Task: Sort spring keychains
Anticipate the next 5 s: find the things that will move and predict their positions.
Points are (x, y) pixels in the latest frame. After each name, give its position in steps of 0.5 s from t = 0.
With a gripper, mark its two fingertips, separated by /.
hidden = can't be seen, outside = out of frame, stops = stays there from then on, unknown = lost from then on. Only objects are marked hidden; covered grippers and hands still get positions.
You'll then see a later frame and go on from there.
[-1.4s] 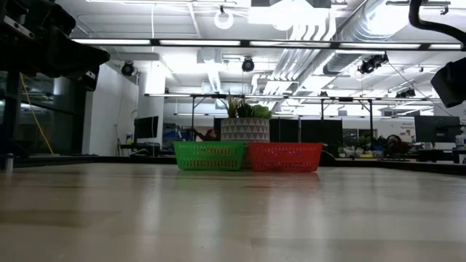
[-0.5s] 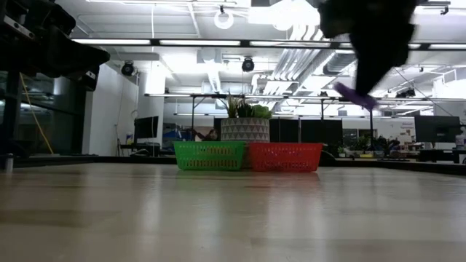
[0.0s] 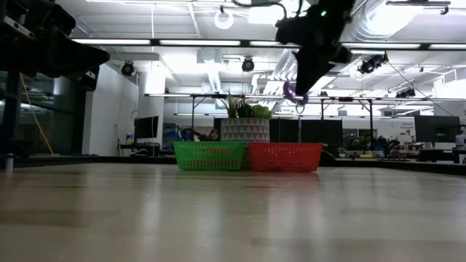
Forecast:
purple spring keychain: (295, 95) (294, 117) (293, 140) (293, 159) stops
robot's right gripper: (301, 94)/(301, 94) (298, 123)/(298, 123) (296, 138)/(298, 137) (294, 139)/(302, 137) (334, 114)/(344, 112) (446, 128)/(457, 130) outside outside outside outside outside

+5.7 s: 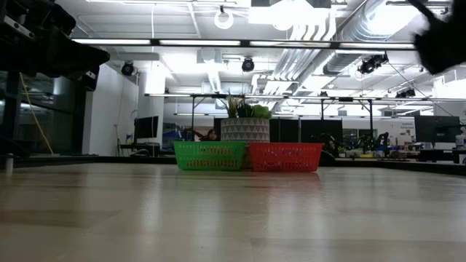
purple spring keychain: hidden (360, 93) (316, 99) (281, 108) (280, 130) (282, 154) stops
robot's right gripper: outside (334, 70)/(334, 70) (295, 75)/(295, 75) (283, 109)/(283, 109) (284, 129)/(284, 129) (286, 133)/(286, 132) (281, 115)/(282, 117) (310, 103)/(306, 108) (369, 91)/(359, 101) (388, 63)/(375, 72) (394, 22)/(380, 31)

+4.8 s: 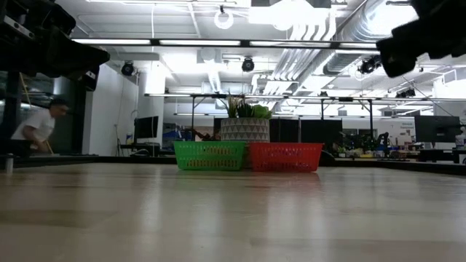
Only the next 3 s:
robot's right gripper: (391, 36)/(377, 46) (393, 27)/(379, 35) (381, 44)/(370, 49) (372, 66)/(363, 71) stops

